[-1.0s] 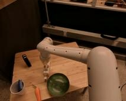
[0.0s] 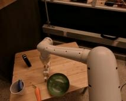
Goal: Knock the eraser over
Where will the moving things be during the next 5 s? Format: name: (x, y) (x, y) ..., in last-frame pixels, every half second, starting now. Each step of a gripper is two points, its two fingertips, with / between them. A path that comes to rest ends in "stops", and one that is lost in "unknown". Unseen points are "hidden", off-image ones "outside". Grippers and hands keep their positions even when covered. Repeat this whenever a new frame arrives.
robot's right gripper: (45, 64)/(44, 64) (45, 64)/(44, 64) (45, 63)/(44, 64) (44, 55)/(43, 55) (34, 49)/(33, 49) (24, 55)/(23, 55) (21, 55)/(20, 56) (20, 57)/(19, 58) (20, 58)/(19, 59) (21, 58)/(20, 59) (23, 58)/(22, 58)

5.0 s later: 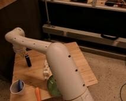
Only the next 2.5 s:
black eraser: (28, 60) (28, 60) (28, 60) (28, 60) (27, 61) (26, 61)
robot's right gripper: (23, 58)/(22, 58) (23, 58)/(22, 59) (23, 58)/(22, 58) (23, 58)/(22, 58) (23, 58)/(22, 58) (20, 56)/(16, 59)

